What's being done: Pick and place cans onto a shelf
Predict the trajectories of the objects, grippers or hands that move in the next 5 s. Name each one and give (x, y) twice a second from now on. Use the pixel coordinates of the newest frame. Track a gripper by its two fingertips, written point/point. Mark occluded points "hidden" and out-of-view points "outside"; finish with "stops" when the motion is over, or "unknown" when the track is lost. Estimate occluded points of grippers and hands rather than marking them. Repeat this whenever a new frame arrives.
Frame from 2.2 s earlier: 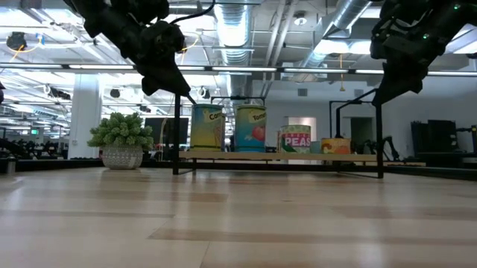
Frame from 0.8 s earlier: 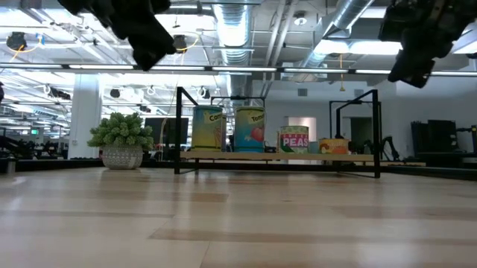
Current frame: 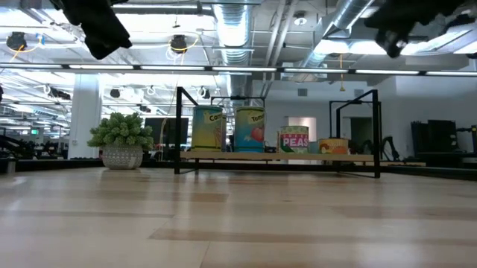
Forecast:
robot's left gripper: (129, 46)/(127, 39) (125, 18)/(120, 11) (129, 33)/(127, 27) (133, 53)/(131, 47) (129, 50)/(127, 44) (129, 47)/(127, 41) (129, 47)/(127, 42) (127, 31)/(124, 25) (130, 49)/(128, 43) (127, 67)/(124, 62) (126, 67)/(123, 61)
robot's right gripper: (370, 21)/(368, 25) outside (392, 5)/(388, 9) (403, 21)/(399, 24) (408, 17)/(404, 20) (392, 23)/(389, 26) (386, 41)/(384, 44) (386, 31)/(383, 34) (385, 38)/(382, 41) (384, 46)/(382, 48) (384, 47)/(382, 50)

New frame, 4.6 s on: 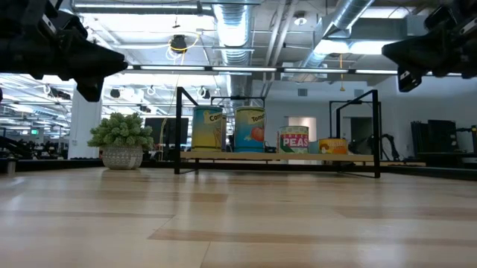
robot's right gripper: (384, 45)/(382, 48) (384, 47)/(382, 50) (384, 52)/(382, 55) (384, 56)/(382, 59) stops

